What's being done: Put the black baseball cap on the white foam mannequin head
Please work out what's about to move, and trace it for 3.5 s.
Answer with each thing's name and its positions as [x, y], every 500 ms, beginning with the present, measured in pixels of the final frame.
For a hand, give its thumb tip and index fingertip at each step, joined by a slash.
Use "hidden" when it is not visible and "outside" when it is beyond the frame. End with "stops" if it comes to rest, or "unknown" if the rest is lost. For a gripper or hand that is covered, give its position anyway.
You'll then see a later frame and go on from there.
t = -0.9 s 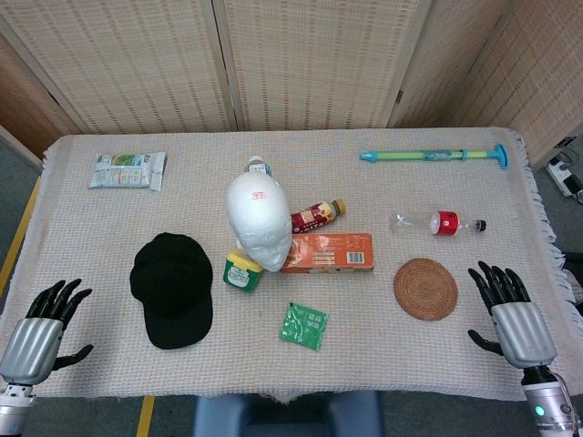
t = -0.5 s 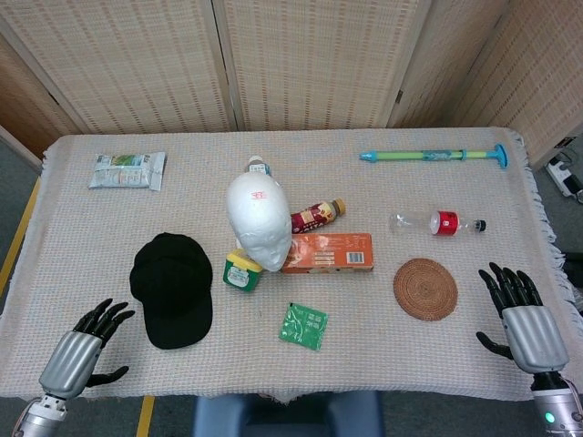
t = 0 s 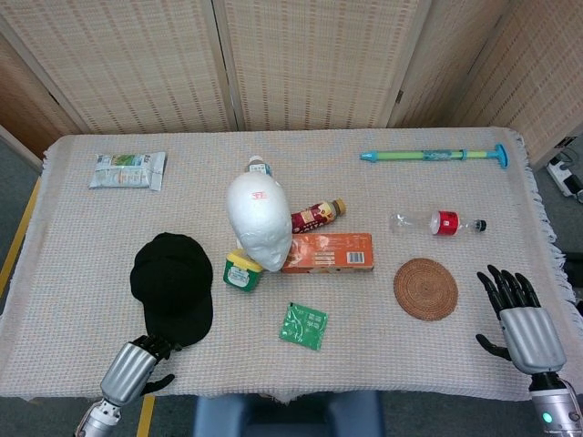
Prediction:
black baseball cap: [172, 289] [172, 289] [169, 281] [163, 262] [146, 201] [210, 174] [265, 225] [259, 233]
left hand: [174, 376]/[180, 347] [189, 353]/[192, 335] [171, 339]/[174, 321] [148, 312]/[146, 296] [130, 254]/[125, 240] [195, 232]/[195, 216] [250, 282]/[255, 266] [245, 290]/[253, 259]
right hand: [476, 336]/[478, 273] [478, 334]/[480, 271] [478, 335]/[479, 272] [476, 337]/[477, 273] [475, 339]/[475, 274] [485, 334]/[490, 268] [494, 332]/[504, 265] [493, 334]/[501, 267]

